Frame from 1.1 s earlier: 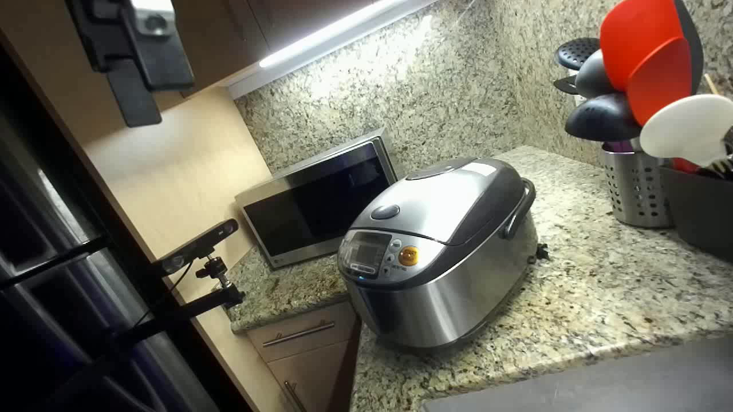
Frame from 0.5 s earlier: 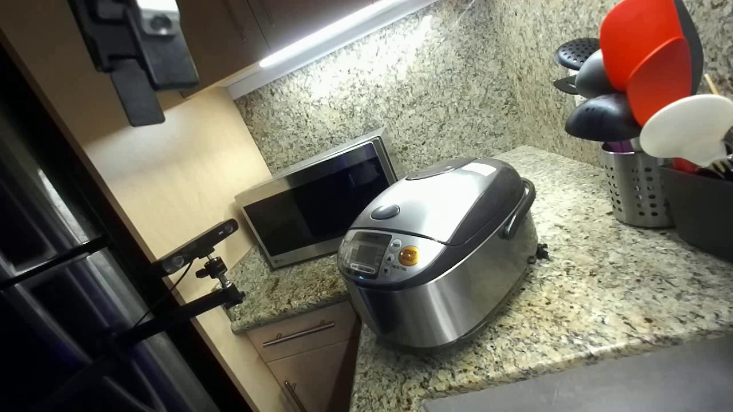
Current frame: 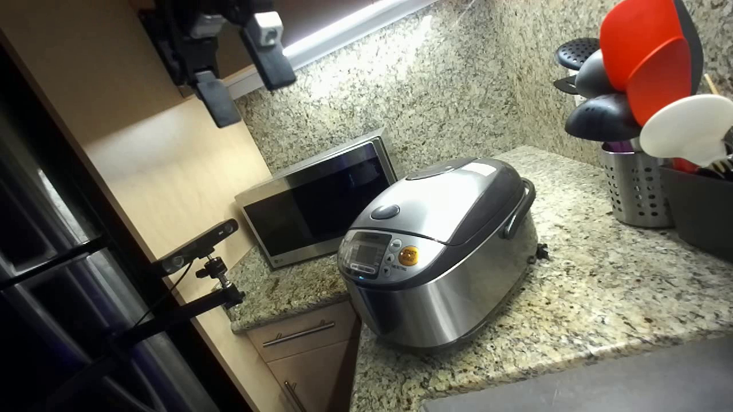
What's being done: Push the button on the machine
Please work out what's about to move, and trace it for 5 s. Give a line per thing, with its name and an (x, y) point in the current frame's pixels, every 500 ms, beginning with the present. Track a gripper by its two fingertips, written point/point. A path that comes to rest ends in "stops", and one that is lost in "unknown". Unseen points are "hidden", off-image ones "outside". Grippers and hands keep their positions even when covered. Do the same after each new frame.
gripper: (282, 89)/(233, 123) (351, 106)/(295, 136) (345, 159)/(320, 167) (327, 180)/(327, 180) (330, 186)/(329, 187) (359, 207)/(359, 207) (387, 216)/(387, 217) (406, 229)/(405, 229) (407, 246)/(406, 246) (400, 257)/(400, 257) (402, 255)/(401, 255)

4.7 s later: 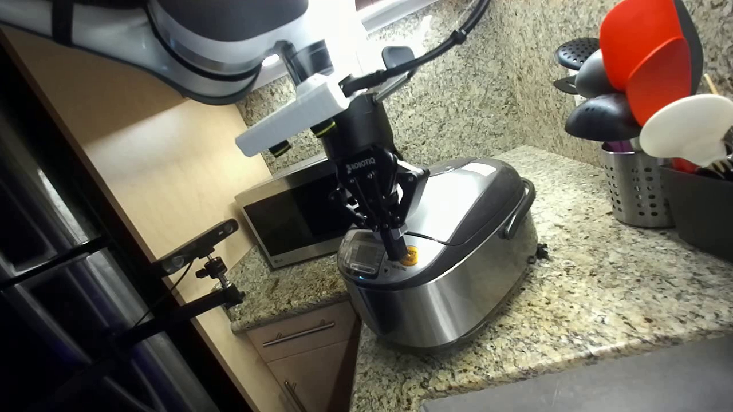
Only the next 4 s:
gripper: (399, 257)/(398, 257) (404, 255)/(403, 255) (404, 255)/(403, 255) (407, 260)/(407, 260) (410, 256)/(409, 256) (400, 232)/(400, 232) (400, 235)/(400, 235) (404, 243)/(404, 243) (406, 240)/(405, 240)

